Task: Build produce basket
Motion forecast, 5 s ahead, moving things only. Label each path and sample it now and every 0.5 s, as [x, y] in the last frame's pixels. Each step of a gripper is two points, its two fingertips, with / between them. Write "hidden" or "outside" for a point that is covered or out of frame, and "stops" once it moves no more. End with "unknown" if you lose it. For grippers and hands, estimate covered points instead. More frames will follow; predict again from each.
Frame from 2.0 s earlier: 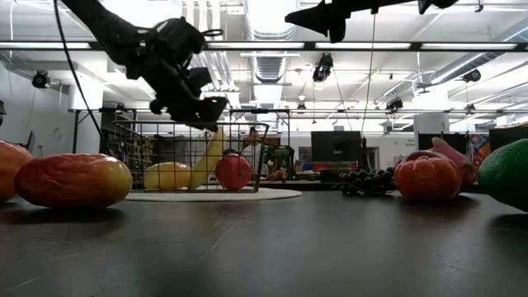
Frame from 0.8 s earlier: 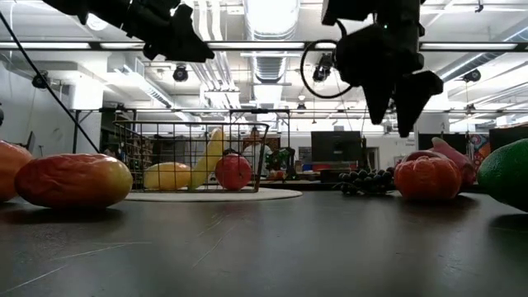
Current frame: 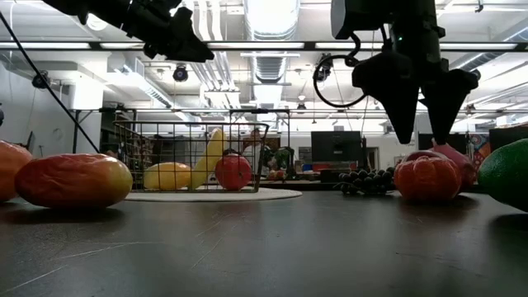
small orange pumpkin: [427, 179] [427, 179] [419, 180] [312, 101] [254, 88] [239, 113] [237, 147] [235, 172] stops
left gripper: [214, 57]/[205, 61] [214, 58]/[205, 62] [214, 58]/[205, 62] [217, 48]/[209, 55] [210, 36]/[204, 43] [201, 28]/[197, 35] [198, 29]/[195, 35] [199, 30]/[195, 37] [204, 38]/[201, 44] [212, 52]/[207, 61] [207, 26]/[211, 42]
right gripper: [404, 144]/[440, 145] [417, 173]/[456, 169] [413, 182]/[445, 172] [308, 99]/[333, 105] [250, 85]/[272, 94] [235, 111]/[258, 115] [233, 122]/[257, 127] [233, 120]/[256, 128] [239, 86]/[258, 99] [267, 60]/[276, 75] [276, 54]/[277, 68]

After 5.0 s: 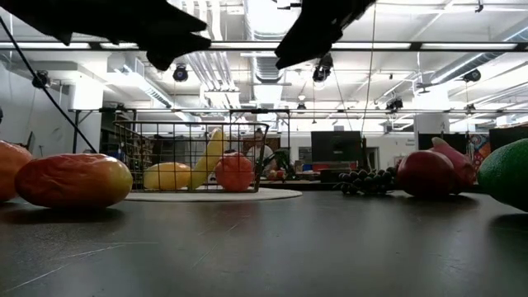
red-yellow mango: [73, 181] [73, 181] [74, 180] [75, 180] [75, 179] [122, 150] [169, 120] [197, 110] [196, 128] [194, 146] [182, 171]
left gripper: [207, 26]/[211, 42] [159, 82]/[151, 78] [124, 113]/[133, 107] [89, 144]/[114, 136] [54, 176]/[96, 165] [108, 147]/[135, 138] [162, 117]/[174, 110] [194, 107]/[198, 101] [193, 125]/[199, 120] [192, 144]/[199, 139] [190, 148]/[198, 149]
right gripper: [276, 54]/[277, 68] [291, 51]/[291, 66] [293, 61]/[294, 70] [294, 70]/[297, 74] [295, 80]/[300, 78] [305, 77]/[310, 76] [314, 74]/[319, 73] [320, 73]/[325, 72] stops

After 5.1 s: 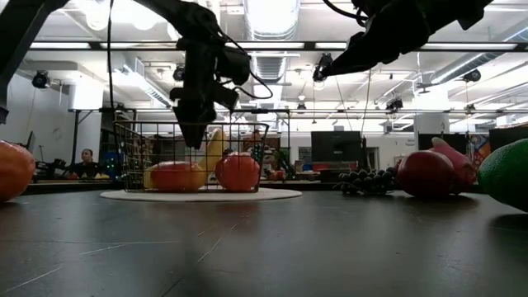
orange: [2, 172] [2, 172] [2, 172] [2, 172] [2, 172] [11, 166] [27, 157] [42, 148] [94, 147] [145, 146] [165, 148]
left gripper: [189, 148]/[198, 149] [193, 94]/[196, 93] [130, 76]/[147, 62] [37, 116]/[45, 111] [0, 147]/[2, 140] [13, 152]/[11, 142] [34, 144]/[29, 135] [55, 135]/[47, 128] [104, 137]/[94, 130] [152, 139]/[141, 133] [172, 142]/[160, 134]

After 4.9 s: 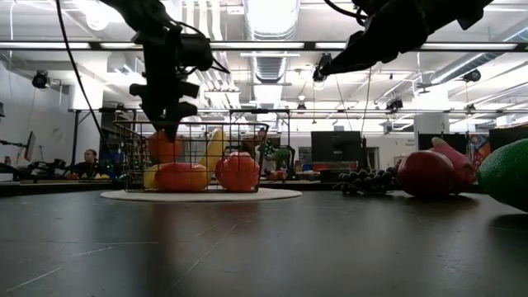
bunch of dark grapes: [366, 181] [366, 181] [366, 181] [366, 181] [366, 181] [366, 181] [366, 181] [366, 182] [365, 182] [361, 178] [314, 106]
left gripper: [172, 142]/[160, 134] [174, 138]/[160, 131] [203, 84]/[193, 85] [227, 37]/[221, 45] [231, 19]/[225, 29] [222, 12]/[218, 20] [208, 11]/[205, 17] [195, 3]/[193, 8] [194, 8]/[191, 14] stops
right gripper: [319, 72]/[324, 71] [319, 72]/[324, 72] [318, 69]/[323, 69] [317, 66]/[322, 67] [320, 52]/[317, 64] [322, 67]/[332, 84] [327, 125]/[349, 130] [344, 180]/[365, 178] [350, 188]/[363, 184] [351, 177]/[361, 174] [316, 93]/[324, 92]

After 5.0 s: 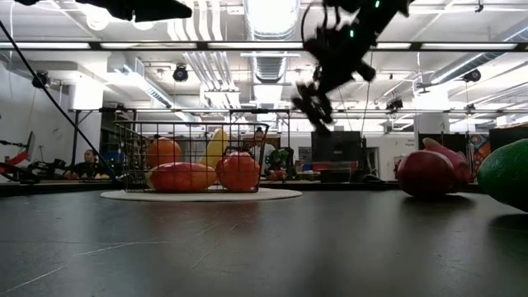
orange: [163, 153] [163, 153] [163, 153] [163, 153] [165, 163] stops
bunch of dark grapes: [314, 106] [261, 54] [217, 92] [214, 135] [208, 157] [206, 165] stops
dark red pomegranate: [426, 174] [426, 174] [426, 174] [426, 174] [426, 174] [426, 174] [426, 174] [426, 174] [426, 174] [427, 175] [390, 162]
yellow banana: [210, 158] [210, 158] [210, 158] [212, 159] [224, 155] [229, 153] stops
right gripper: [316, 93]/[324, 92] [262, 40]/[269, 45] [223, 78]/[231, 81] [213, 122]/[224, 123] [222, 120]/[237, 122] [246, 107]/[264, 109] [306, 111]/[326, 111] [365, 131]/[388, 126] [396, 155]/[418, 148] [408, 173]/[428, 162] [375, 160]/[395, 149]

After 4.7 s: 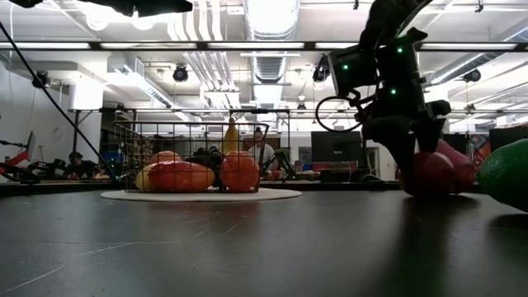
dark red pomegranate: [427, 175] [365, 154] [259, 55] [238, 58] [237, 70] [237, 80] [212, 84] [190, 112] [189, 138] [192, 145] [193, 146]
pink dragon fruit: [445, 168] [434, 169] stops
left gripper: [193, 5]/[191, 11] [193, 5]/[191, 11] outside [251, 10]/[247, 28] [251, 24]/[245, 36] [252, 41]/[242, 46] [227, 55]/[214, 57] [203, 91]/[190, 92] [200, 118]/[186, 118] [204, 113]/[189, 113] [209, 86]/[196, 87]
right gripper: [410, 178]/[429, 165] [352, 147]/[373, 139] [261, 42]/[268, 50] [240, 48]/[246, 56] [238, 57]/[246, 65] [238, 62]/[246, 70] [249, 56]/[263, 67] [256, 57]/[273, 69] [255, 63]/[273, 74] stops

